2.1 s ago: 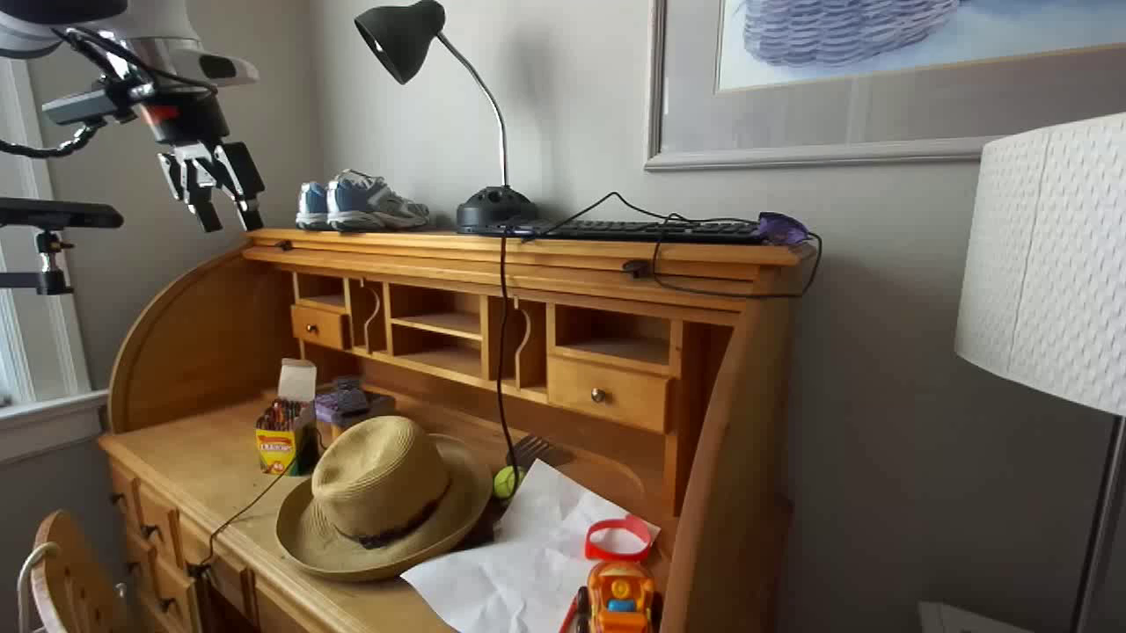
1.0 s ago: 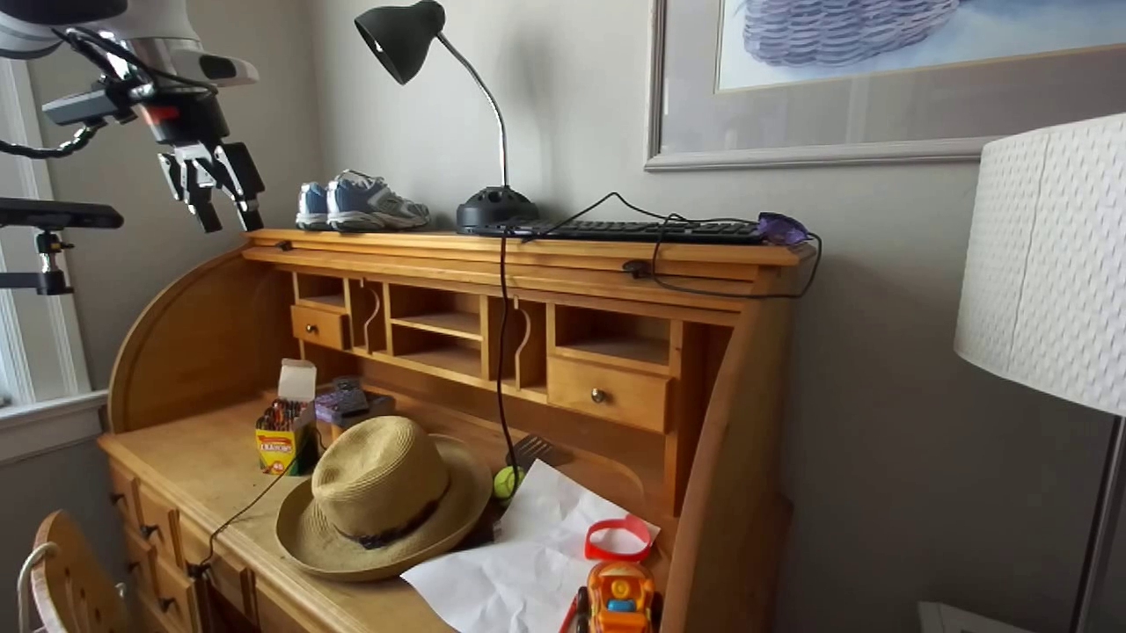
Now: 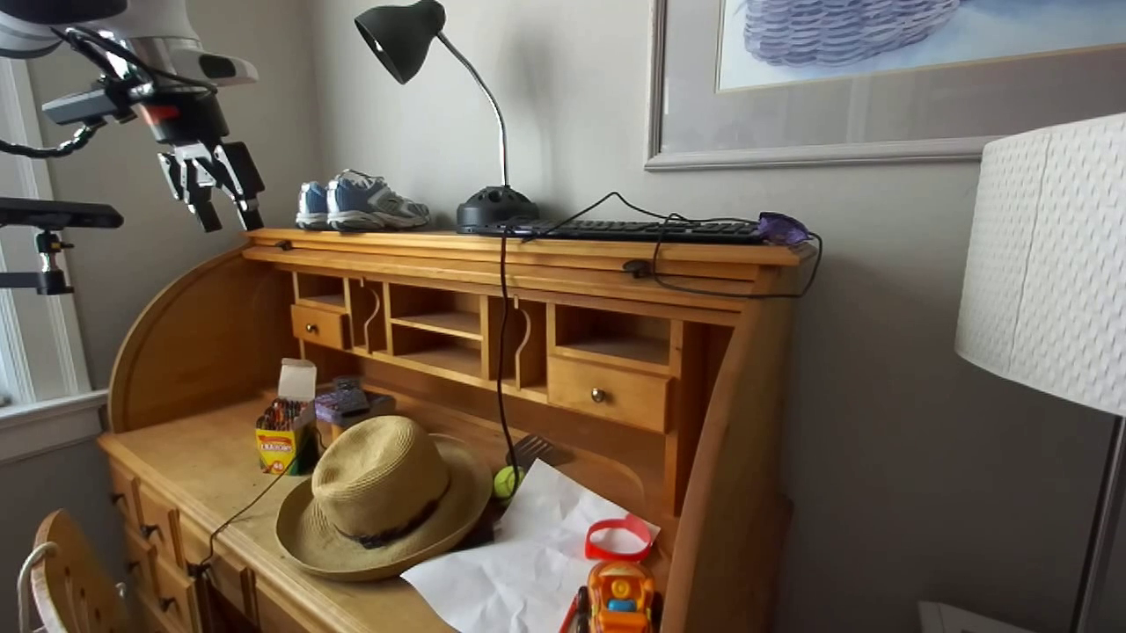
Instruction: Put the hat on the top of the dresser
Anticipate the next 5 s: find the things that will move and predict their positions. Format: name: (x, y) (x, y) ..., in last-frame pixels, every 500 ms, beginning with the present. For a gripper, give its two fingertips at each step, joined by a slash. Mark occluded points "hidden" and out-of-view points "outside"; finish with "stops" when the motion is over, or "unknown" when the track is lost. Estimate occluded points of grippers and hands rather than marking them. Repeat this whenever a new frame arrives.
gripper: (256, 230)/(217, 233) (256, 230)/(217, 233) (256, 230)/(217, 233) (256, 230)/(217, 233) (256, 230)/(217, 233) (256, 230)/(217, 233) (283, 255)/(245, 250) (323, 345)/(285, 319) (341, 399)/(307, 367) (353, 418)/(313, 384) (430, 429)/(395, 398)

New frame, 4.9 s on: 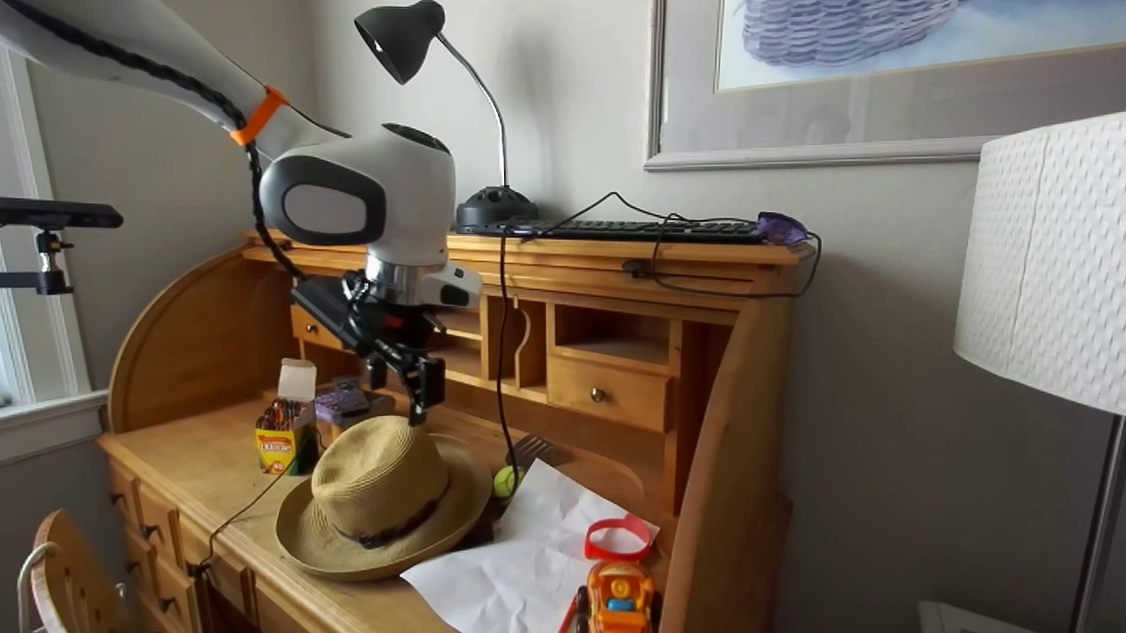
straw hat: (384, 498) (384, 498) (384, 498) (384, 498) (384, 498) (384, 498) (384, 501) (380, 504) (369, 493) (354, 451) (335, 383)
gripper: (416, 424)/(379, 392) (418, 456)/(383, 423) (410, 459)/(372, 422) (430, 465)/(373, 443) (429, 446)/(373, 430) (430, 459)/(378, 444) (414, 469)/(393, 462) (402, 471)/(398, 469) (368, 450)/(364, 448) (380, 422)/(377, 419) (353, 368)/(351, 363)

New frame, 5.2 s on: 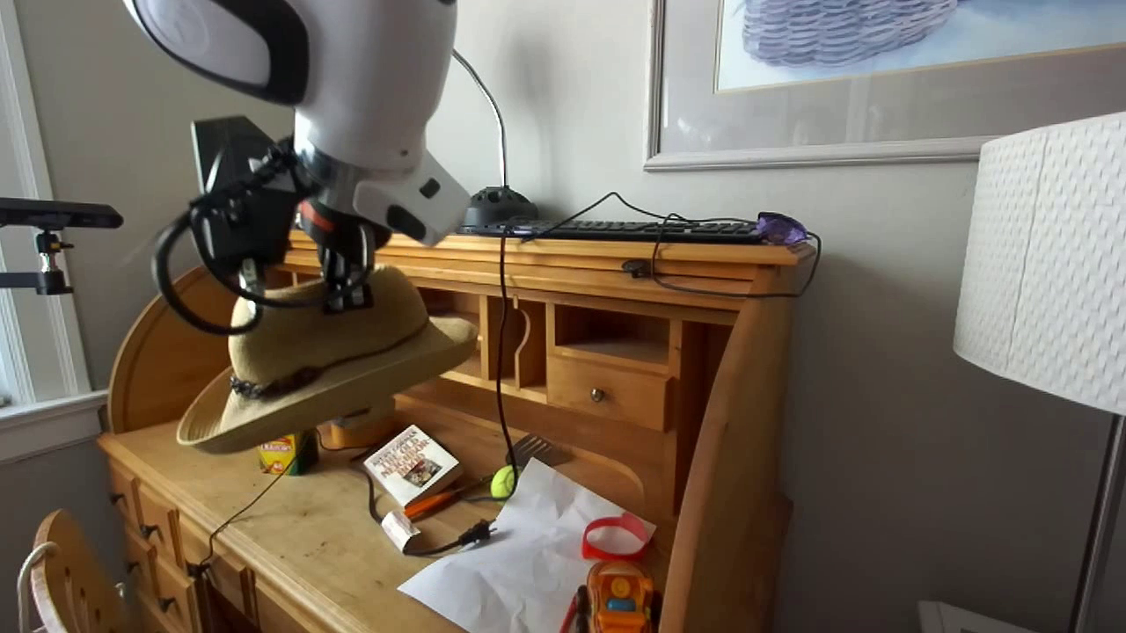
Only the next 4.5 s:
straw hat: (327, 355) (360, 243) (401, 185) (478, 93) (541, 68) (573, 93) (588, 122) (584, 156) (584, 186) (584, 195)
gripper: (334, 314)/(333, 309) (355, 199)/(354, 194) (378, 180)/(378, 175) (471, 46)/(471, 40) (529, 37)/(530, 32) (563, 73)/(564, 69) (580, 96)/(581, 92) (574, 132)/(575, 129) (579, 165)/(582, 158) (595, 111)/(603, 71)

